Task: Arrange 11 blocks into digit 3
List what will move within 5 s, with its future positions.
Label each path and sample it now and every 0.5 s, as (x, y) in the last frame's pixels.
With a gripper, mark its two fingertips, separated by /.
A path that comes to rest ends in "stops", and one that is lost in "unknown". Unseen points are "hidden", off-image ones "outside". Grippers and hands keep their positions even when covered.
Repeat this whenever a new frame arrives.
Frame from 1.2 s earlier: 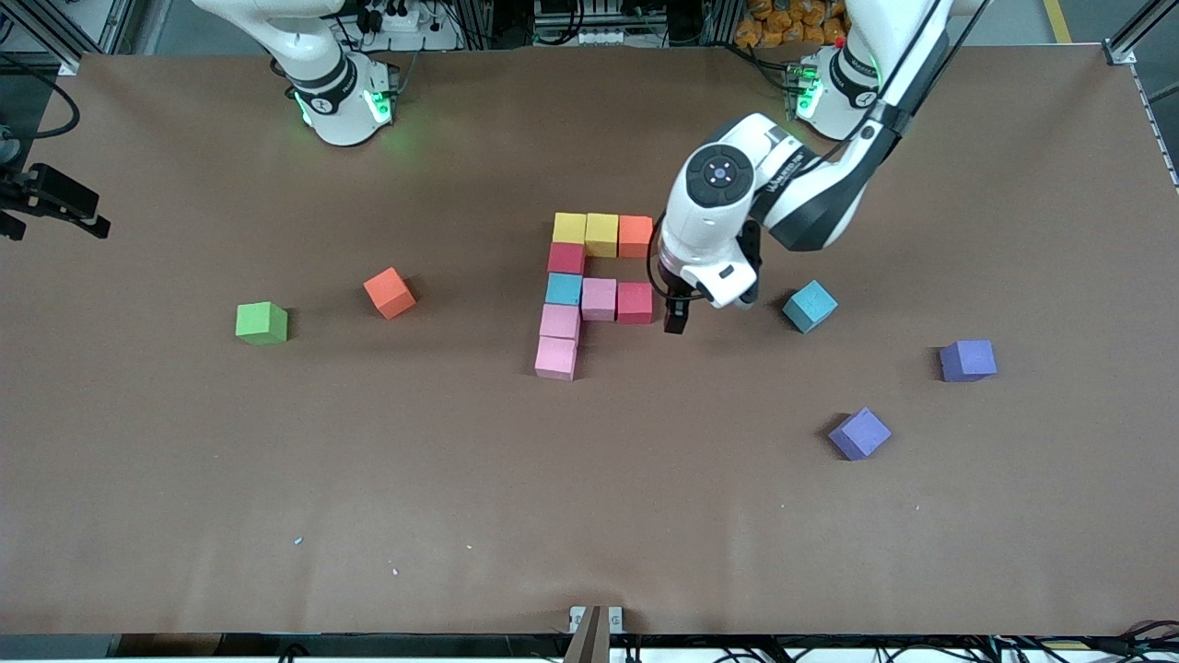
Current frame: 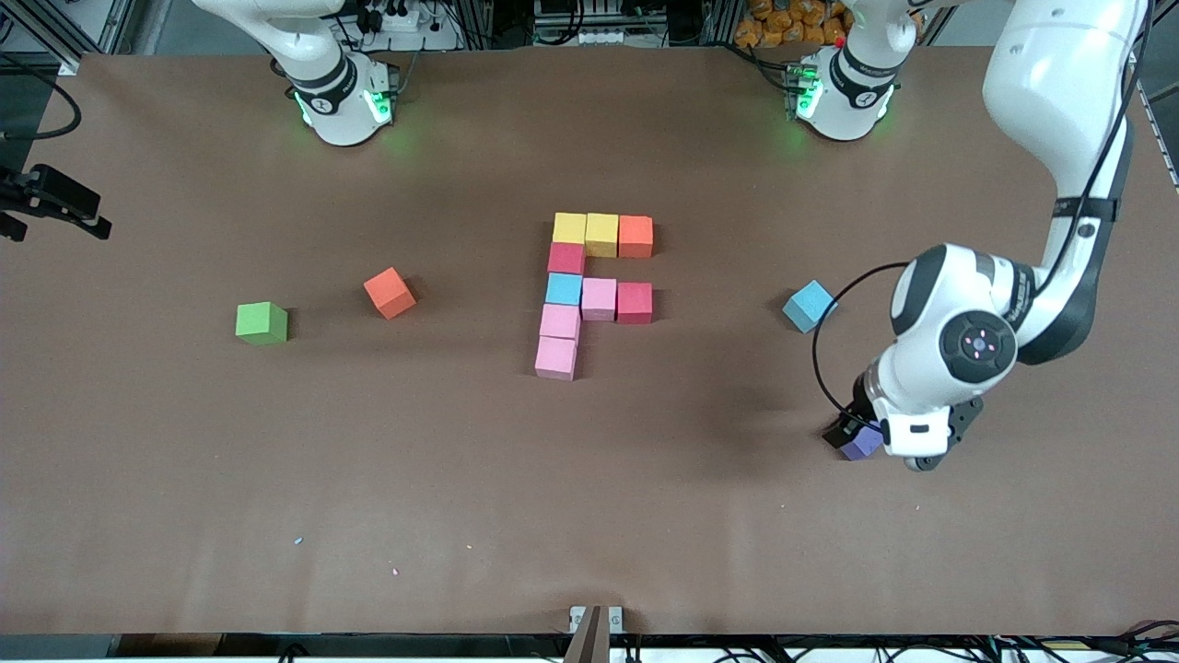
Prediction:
purple cube: (860, 435) (860, 435) (860, 435) (860, 435) (852, 437) (828, 436) (753, 426) (691, 413) (655, 399) (634, 382) (618, 365)
robot's left gripper: (836, 433)/(870, 392) (856, 455)/(894, 420) (850, 458)/(886, 425) (851, 460)/(886, 427) (848, 458)/(882, 430) (827, 455)/(847, 432) (756, 450)/(767, 421) (694, 433)/(701, 402) (662, 418)/(665, 387) (634, 396)/(633, 365) (626, 376)/(625, 346)

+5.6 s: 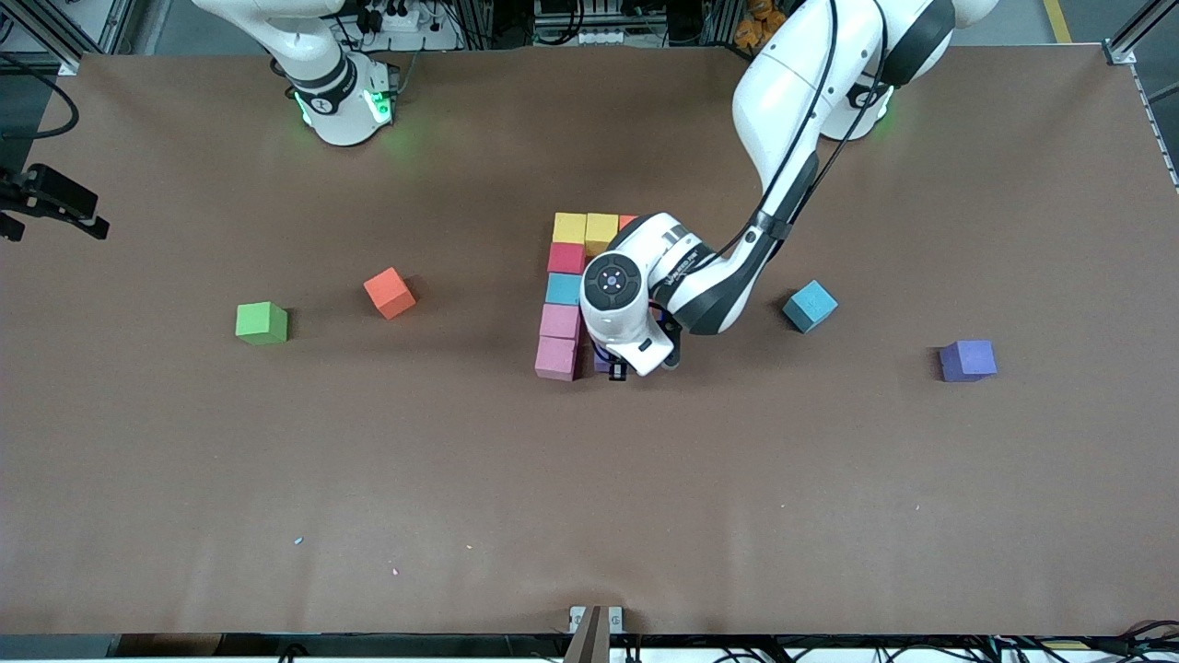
robot's left gripper: (620, 368)/(621, 338) (611, 370)/(612, 341) (606, 376)/(607, 347) (604, 379)/(605, 350) (603, 379)/(604, 350) (604, 379)/(604, 350) (601, 378)/(601, 351) (600, 378)/(600, 351) (599, 390)/(599, 344) (599, 385)/(600, 336) (669, 379)/(681, 327)

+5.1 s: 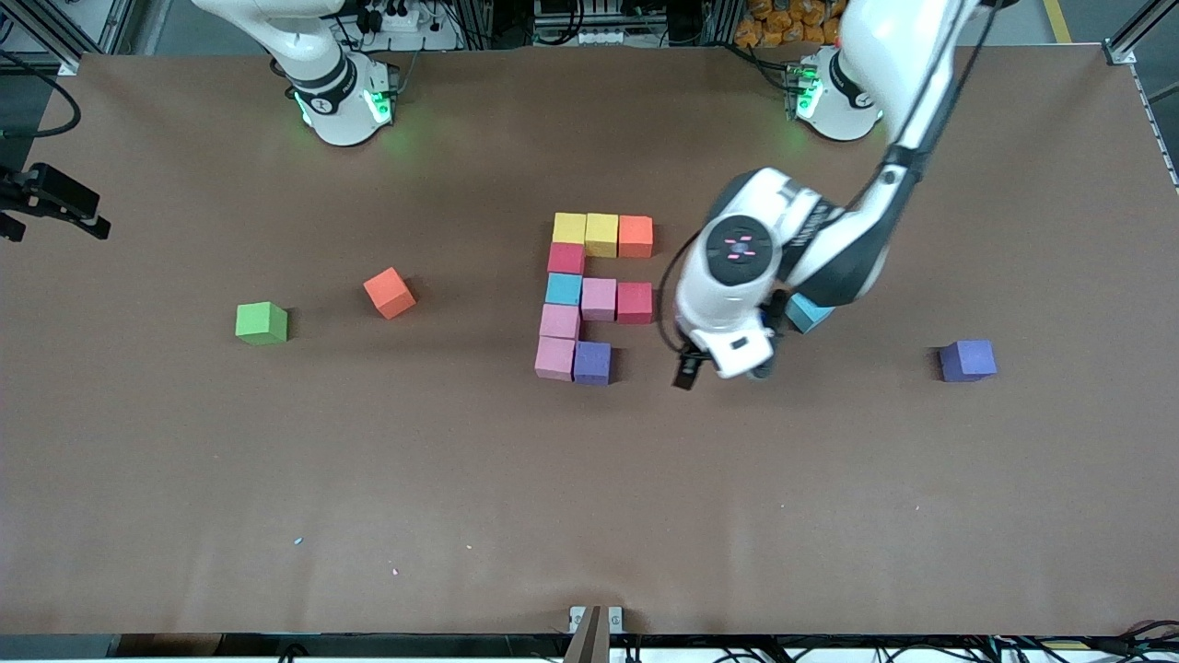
light blue cube: (811, 306) hidden (811, 306) (811, 306) (811, 306) (811, 306) (798, 321) (784, 354) (763, 374) (733, 381) (703, 386)
robot's left gripper: (681, 376)/(696, 325) (760, 345)/(787, 300) (793, 319)/(830, 284) (808, 318)/(845, 287) (803, 324)/(838, 294) (798, 324)/(833, 294) (796, 332)/(815, 313) (778, 368)/(794, 345) (770, 398)/(783, 372) (756, 402)/(764, 375) (703, 402)/(706, 373)

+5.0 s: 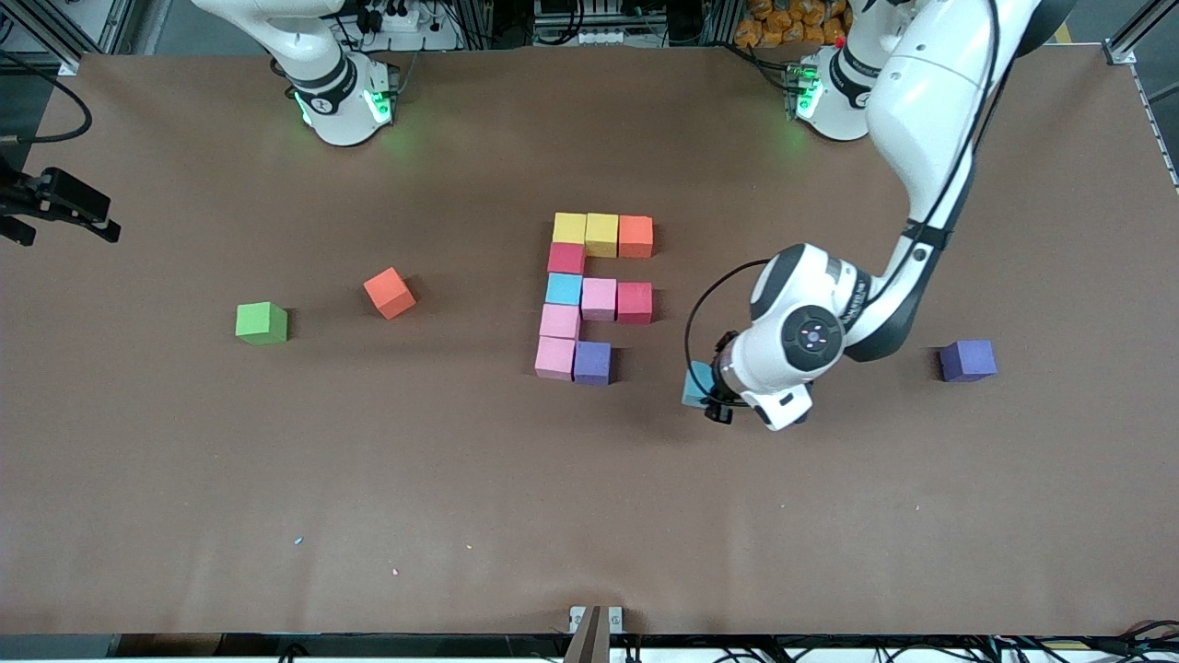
light blue cube: (706, 387) (671, 380) (646, 372) (633, 370) stops
robot's left gripper: (706, 402)/(710, 373) (668, 397)/(669, 368) (646, 387)/(648, 359) (635, 386)/(637, 359) (633, 387)/(634, 360) (635, 388)/(635, 361) (634, 386)/(634, 359) (633, 385)/(632, 358) (631, 388)/(631, 342) (635, 382)/(639, 331) (648, 373)/(664, 321)

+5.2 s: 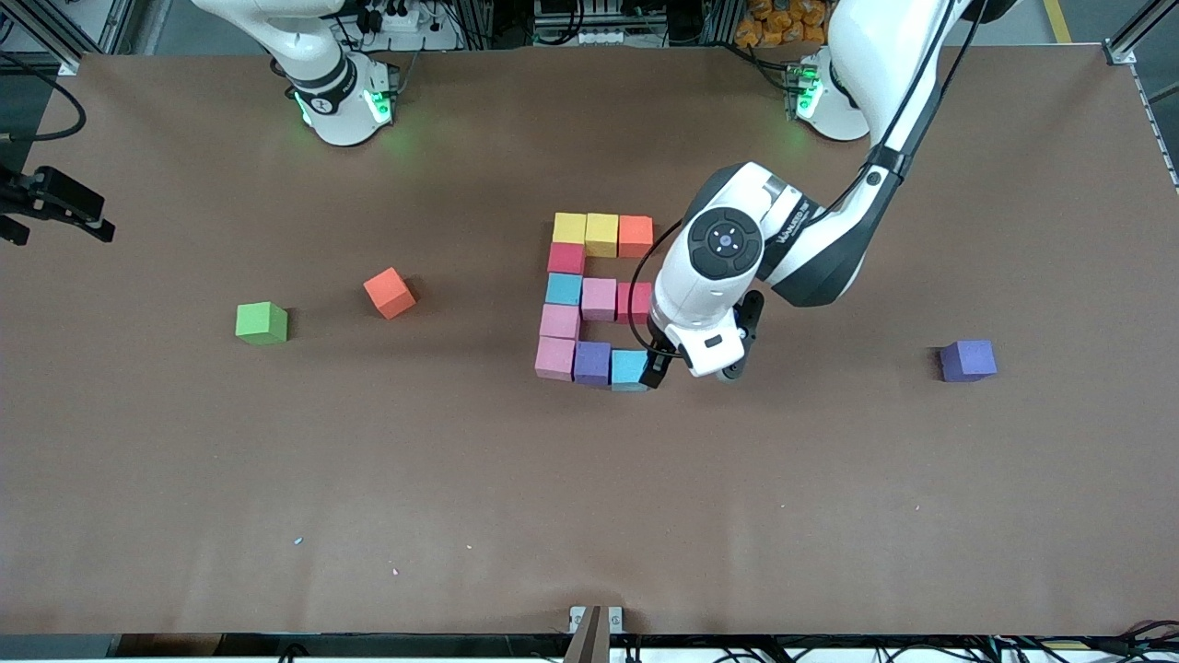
robot's left gripper: (650, 373)/(668, 322) (697, 360)/(735, 315) (787, 342)/(843, 307) (846, 318)/(910, 288) (844, 312)/(909, 283) (844, 311)/(908, 282) (845, 308)/(910, 279) (870, 305)/(936, 278) (936, 302)/(1006, 284) (943, 296)/(1017, 283) (949, 281)/(1025, 274)

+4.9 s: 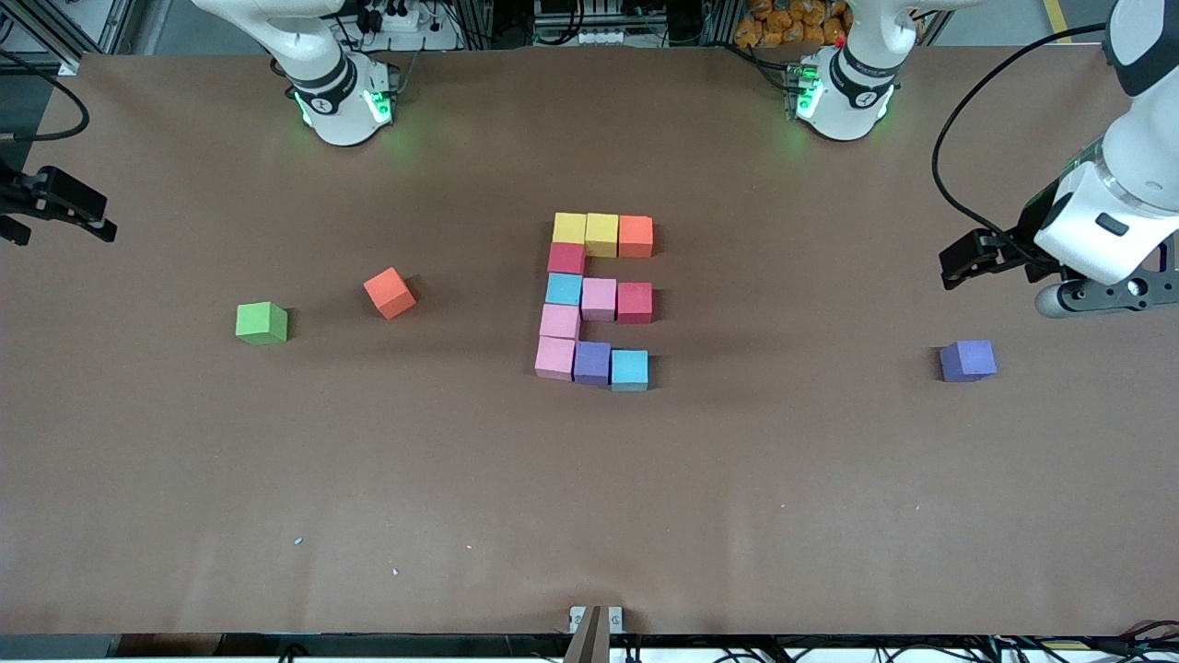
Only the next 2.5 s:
robot's left gripper: (949, 284)/(1025, 276) (955, 262)/(1033, 260) (954, 238)/(1031, 236) (965, 240)/(1041, 236) stops

